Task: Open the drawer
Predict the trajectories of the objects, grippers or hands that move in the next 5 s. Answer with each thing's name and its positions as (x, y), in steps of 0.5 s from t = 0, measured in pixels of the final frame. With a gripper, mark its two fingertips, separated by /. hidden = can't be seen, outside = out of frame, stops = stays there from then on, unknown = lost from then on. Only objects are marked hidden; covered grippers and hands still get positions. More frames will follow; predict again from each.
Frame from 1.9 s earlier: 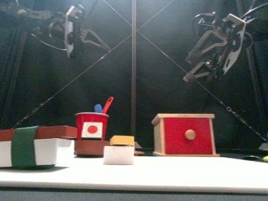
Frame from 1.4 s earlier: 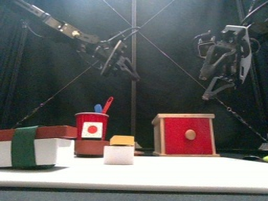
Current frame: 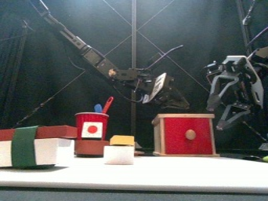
red-fronted wooden drawer with knob: (184, 136) (184, 136) (184, 136) (184, 136) (184, 136) (184, 136) (184, 136) (186, 135) (188, 135) (190, 135) (191, 134)
left gripper: (189, 109)/(188, 107) (190, 113)/(189, 112) (191, 116)/(189, 115) stops
right gripper: (209, 110)/(218, 128) (201, 118)/(216, 137) (191, 125)/(209, 143) (180, 128)/(198, 146) (178, 129)/(196, 146) (180, 131)/(194, 144) (183, 133)/(192, 141) (186, 132)/(195, 141) (187, 132)/(197, 142) (189, 133)/(200, 143) (192, 132)/(205, 144)

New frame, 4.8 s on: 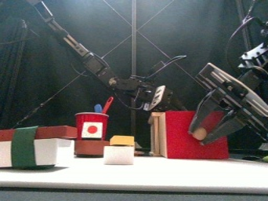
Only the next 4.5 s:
left gripper: (190, 116)/(188, 115) (190, 117)/(188, 116) (190, 117)/(188, 116) (189, 117)/(187, 116) (187, 118)/(186, 117) (180, 104)/(179, 102) (169, 81)/(168, 78) (155, 62)/(156, 59) (131, 61)/(132, 58) (107, 60)/(109, 56)
right gripper: (190, 133)/(202, 144) (196, 131)/(209, 144) (200, 130)/(213, 143) (199, 127)/(216, 144) (187, 119)/(216, 148) (195, 101)/(223, 137) (215, 77)/(234, 118) (228, 59)/(239, 101) (215, 58)/(220, 90) (203, 57)/(200, 80)

